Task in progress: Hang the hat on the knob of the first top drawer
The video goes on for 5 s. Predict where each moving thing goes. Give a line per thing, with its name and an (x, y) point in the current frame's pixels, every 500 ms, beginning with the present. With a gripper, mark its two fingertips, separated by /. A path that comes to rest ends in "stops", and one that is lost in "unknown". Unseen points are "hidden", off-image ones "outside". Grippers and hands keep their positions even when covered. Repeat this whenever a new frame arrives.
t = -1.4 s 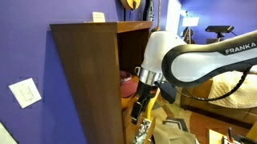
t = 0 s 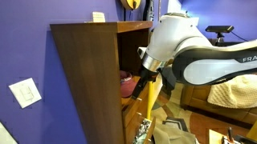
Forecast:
gripper: (141, 86)/(134, 97) (139, 80)/(131, 90) (141, 78)/(133, 88) (135, 72)/(127, 79) (136, 72)/(127, 78) (134, 73)/(125, 78) (127, 71)/(117, 76) (122, 74)/(112, 80) (118, 79)/(111, 82) (115, 83)/(115, 84) (122, 87)/(122, 88)

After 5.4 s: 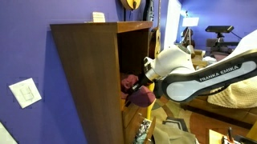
maroon baseball cap: (136, 90) (138, 93) (138, 93) (138, 93) (139, 91) (139, 90) (140, 88) (141, 97) (144, 102) (147, 109) (149, 116)
gripper: (130, 91)/(130, 92) (135, 95)/(135, 95) (135, 95)/(135, 95) (136, 95)/(135, 95) (138, 92)/(138, 92) (136, 88)/(136, 88) (141, 86)/(141, 86) (144, 97)/(144, 98) (148, 105)/(148, 106) (149, 111)/(149, 112) (146, 115)/(146, 115)

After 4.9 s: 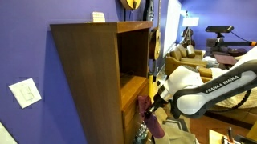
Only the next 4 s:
maroon baseball cap: (149, 116) (148, 118) (146, 119) (141, 117) (141, 115) stops
gripper: (147, 115)/(147, 115) (143, 116)/(143, 116) (144, 120)/(143, 120) (143, 117)/(141, 120) (149, 112)/(144, 121) (153, 106)/(148, 115) (160, 100)/(156, 109) (166, 86)/(162, 95) (169, 77)/(165, 85)

